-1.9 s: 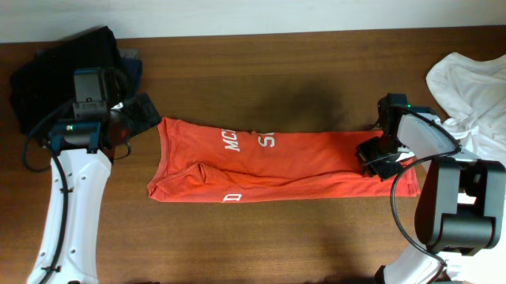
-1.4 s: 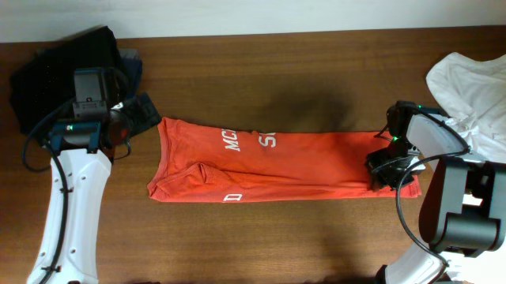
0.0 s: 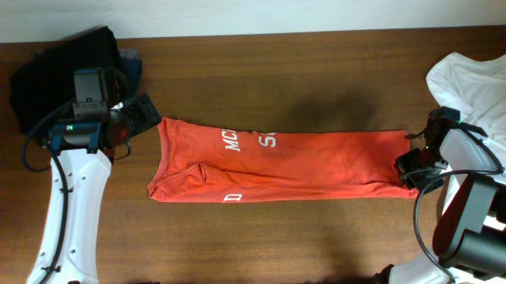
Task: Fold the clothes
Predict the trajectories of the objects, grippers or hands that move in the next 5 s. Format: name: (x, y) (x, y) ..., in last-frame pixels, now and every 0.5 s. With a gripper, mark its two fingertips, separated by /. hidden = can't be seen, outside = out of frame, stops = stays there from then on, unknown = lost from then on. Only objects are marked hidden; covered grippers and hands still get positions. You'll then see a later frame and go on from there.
red soccer T-shirt: (278, 163) (279, 164) (280, 165) (280, 164) (254, 164) (247, 163) (263, 163) (270, 163) (238, 163) stops
robot's right gripper: (403, 187)/(404, 187) (411, 193)/(411, 193) (398, 165)/(418, 175) (407, 175)/(410, 177) (312, 128)/(312, 128) (307, 145)/(308, 144) (394, 157)/(395, 157) (366, 140)/(367, 140) (272, 143)/(272, 143) (234, 146)/(255, 140) (264, 177)/(264, 177)

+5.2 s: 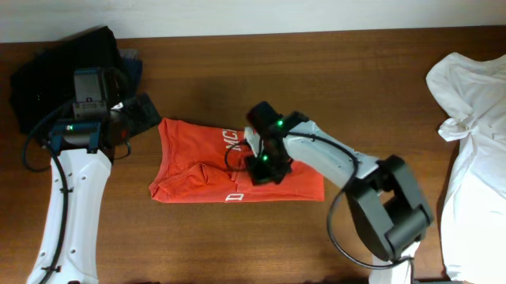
red soccer T-shirt: (238, 163) (238, 163) (238, 163) (238, 163) (238, 163) (236, 162) (236, 162) (244, 161) (286, 156) (317, 153) (303, 154)
robot's right gripper: (254, 184)/(255, 184) (282, 152)/(282, 152) (280, 147)/(280, 147) (257, 115)/(258, 115) (240, 129)/(244, 128) (255, 136)/(255, 136) (303, 136)/(311, 137) (306, 164)/(319, 163) (389, 153)/(390, 153) (317, 129)/(318, 129) (256, 151)/(278, 144)

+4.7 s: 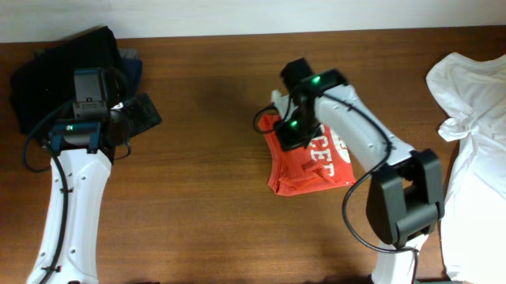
red soccer T-shirt: (310, 155) (298, 154) (298, 154) (298, 154) (299, 156) (296, 169) (296, 169) (299, 177) stops
robot's left gripper: (111, 129)/(149, 110) (111, 129)/(150, 110) (111, 129)/(150, 110) (231, 107)/(231, 107) (280, 130)/(280, 130) (264, 155)/(264, 155) (238, 142)/(238, 142) (237, 161)/(237, 161) (258, 158)/(288, 174) (256, 163)/(285, 175) (250, 148)/(282, 159)
robot's right gripper: (282, 148)/(283, 148) (305, 137)/(305, 137) (339, 102)/(363, 107) (385, 106)/(414, 120) stops

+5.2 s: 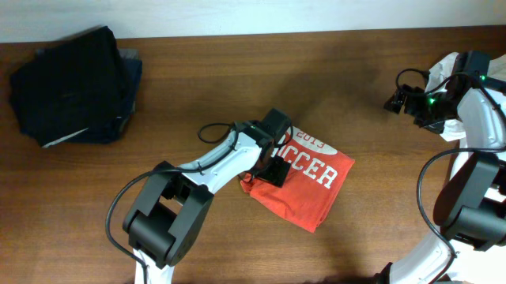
red soccer T-shirt: (299, 177) (298, 172) (289, 160) (231, 118) (125, 70) (75, 76) (70, 82) (68, 84) stops
robot's left gripper: (250, 167)/(280, 179) (266, 172)/(266, 172) (271, 144)/(271, 144) (213, 103)/(213, 103) (105, 41)/(106, 41) (29, 74)/(29, 74) (27, 66)/(27, 66) (16, 58)/(16, 58) (38, 103)/(38, 103) (133, 84)/(133, 84) (55, 63)/(55, 63)

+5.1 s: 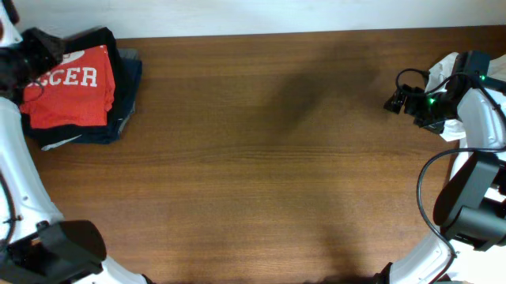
robot's left gripper: (52, 48)/(59, 43) (50, 67)/(84, 43) (49, 67)/(83, 44) (49, 68)/(83, 44) (49, 68)/(83, 44) (49, 68)/(83, 44) (49, 68)/(83, 44) (66, 64)/(128, 63) (143, 168)/(186, 173) (139, 167)/(182, 170) (143, 179)/(185, 182)
robot's right gripper: (385, 106)/(414, 121) (385, 106)/(414, 120) (408, 75)/(446, 85) (388, 223)/(447, 197) (361, 165)/(406, 156) (353, 173)/(393, 170) stops

